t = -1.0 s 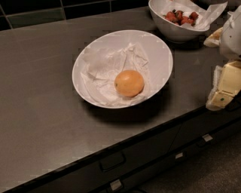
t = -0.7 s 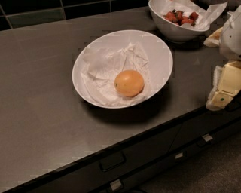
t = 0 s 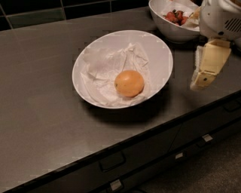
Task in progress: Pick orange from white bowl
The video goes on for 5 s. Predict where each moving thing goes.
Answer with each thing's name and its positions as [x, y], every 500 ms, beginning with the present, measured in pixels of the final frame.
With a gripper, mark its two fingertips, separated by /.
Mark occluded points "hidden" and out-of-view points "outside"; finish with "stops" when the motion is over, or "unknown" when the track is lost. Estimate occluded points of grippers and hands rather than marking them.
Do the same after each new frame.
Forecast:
robot gripper: [196, 89]/[183, 27] [181, 86]/[167, 26] [165, 83]/[151, 25] [152, 81]/[138, 27] [144, 81]/[130, 35] [140, 85]/[128, 44] [139, 89]/[128, 52] [141, 95]/[129, 60] [139, 98]/[128, 64] [136, 100]/[124, 67] [137, 101]/[123, 66]

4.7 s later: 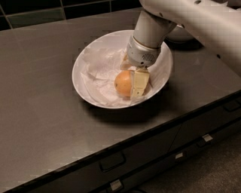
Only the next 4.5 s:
orange: [129, 83] [129, 83] [129, 83] [130, 84] [130, 84] [130, 84] [129, 82] [128, 81] [128, 76] [129, 71]
robot gripper: [136, 101]/[124, 68] [137, 101]/[123, 65] [136, 101]/[123, 66] [135, 101]/[123, 70] [133, 100]/[124, 73] [133, 100]/[124, 73] [131, 97]/[124, 74] [130, 95]/[124, 73] [131, 90]/[124, 67] [131, 86]/[125, 62]

